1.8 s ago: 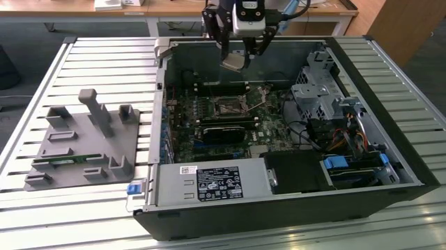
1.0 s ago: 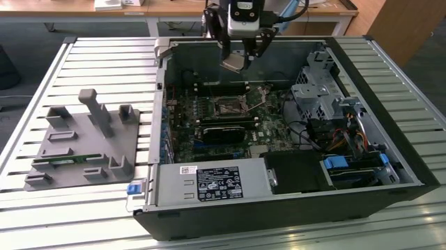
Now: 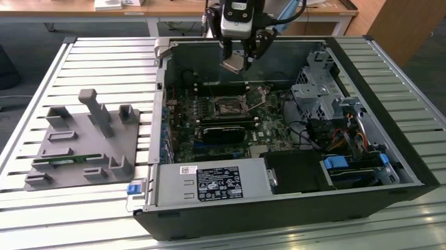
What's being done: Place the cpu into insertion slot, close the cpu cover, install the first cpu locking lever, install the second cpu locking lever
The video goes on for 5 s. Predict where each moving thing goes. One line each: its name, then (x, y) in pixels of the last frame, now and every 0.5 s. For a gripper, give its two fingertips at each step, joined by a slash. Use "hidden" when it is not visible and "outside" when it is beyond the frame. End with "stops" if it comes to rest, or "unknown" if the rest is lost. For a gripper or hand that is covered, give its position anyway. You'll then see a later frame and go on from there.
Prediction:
square silver CPU: (234, 64) (234, 64) (234, 65) (234, 66) (234, 66) (234, 67) (234, 69) (234, 70) (234, 72) stops
gripper: (246, 73)/(229, 64) (246, 74)/(229, 64) (245, 75)/(230, 65) (245, 76)/(231, 65) (245, 77)/(231, 66) (244, 78)/(232, 67) (244, 80)/(233, 68) (244, 82)/(233, 70) (243, 84)/(234, 71) (242, 86)/(235, 73) (241, 88)/(236, 75)

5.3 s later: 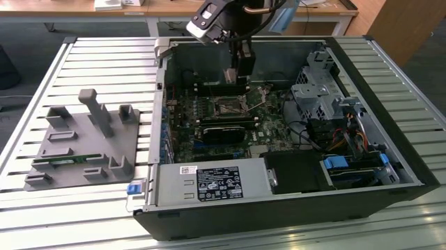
square silver CPU: (234, 76) (234, 77) (234, 78) (234, 79) (234, 80) (234, 82) (233, 84) (233, 85) (233, 87) stops
gripper: (241, 89)/(237, 75) (240, 90)/(237, 76) (239, 90)/(236, 77) (239, 91)/(236, 78) (238, 92)/(235, 79) (238, 94)/(234, 81) (237, 97)/(234, 84) (237, 97)/(234, 84) (237, 97)/(233, 85) (236, 100)/(233, 88) (236, 102)/(233, 90)

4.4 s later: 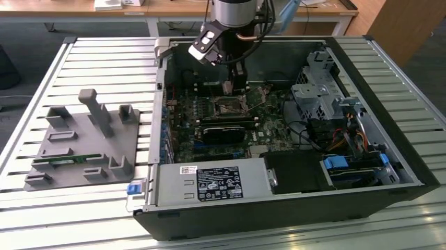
square silver CPU: (233, 87) (232, 89) (232, 92) (231, 94) (231, 96) (231, 97) (231, 99) (231, 101) stops
gripper: (236, 99)/(233, 87) (236, 102)/(233, 90) (236, 104)/(232, 92) (235, 106)/(232, 94) (235, 108)/(232, 95) (235, 110)/(232, 98) (234, 112)/(232, 100) (234, 114)/(231, 101) stops

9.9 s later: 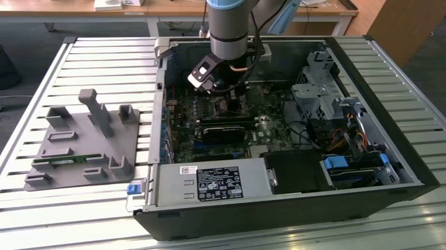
gripper: (231, 118)/(229, 106) (231, 118)/(229, 106) (232, 118)/(229, 106) (232, 119)/(229, 105) (232, 119)/(229, 105) (232, 118)/(229, 104) (232, 116)/(229, 102) (231, 113)/(230, 105) (231, 110)/(230, 107) stops

